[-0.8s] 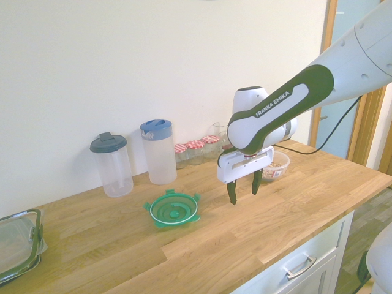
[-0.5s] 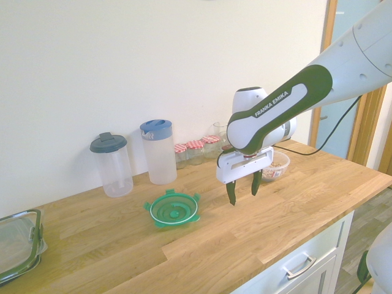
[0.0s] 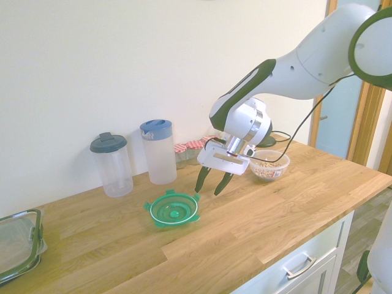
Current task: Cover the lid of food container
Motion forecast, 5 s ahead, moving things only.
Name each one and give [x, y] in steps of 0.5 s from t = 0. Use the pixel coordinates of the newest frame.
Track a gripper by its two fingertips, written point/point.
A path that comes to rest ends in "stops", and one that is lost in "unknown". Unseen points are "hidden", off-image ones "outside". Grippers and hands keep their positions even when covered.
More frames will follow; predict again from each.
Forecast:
round green lid: [174, 209] [174, 209] [174, 209] [174, 209] [174, 209] [173, 210] [169, 210] [166, 211] [167, 214] [178, 206] [194, 190]
robot gripper: [197, 192]/[216, 195] [184, 192]/[200, 197] [176, 192]/[192, 198] [173, 193]/[190, 199] [171, 195]/[190, 201] [173, 200]/[189, 203] [175, 203]/[185, 205] [177, 206]/[181, 207] [179, 208]/[183, 208] [187, 195]/[191, 193] [197, 176]/[201, 173]

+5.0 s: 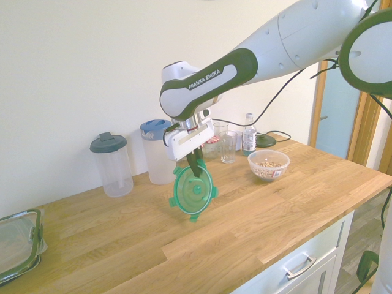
round green lid: [194, 190] [224, 153] [251, 131] [271, 129] [280, 134] [279, 140] [275, 142] [273, 143] [272, 144] [268, 148] [267, 153]
robot gripper: [197, 176]/[201, 173] [224, 140]/[226, 136] [246, 118]/[248, 115] [263, 118]/[266, 114] [271, 125]/[274, 120] [270, 132]/[273, 127] [266, 135]/[269, 130] [263, 136]/[266, 131] [261, 139]/[264, 131] [253, 147]/[258, 129] [247, 155]/[253, 128]

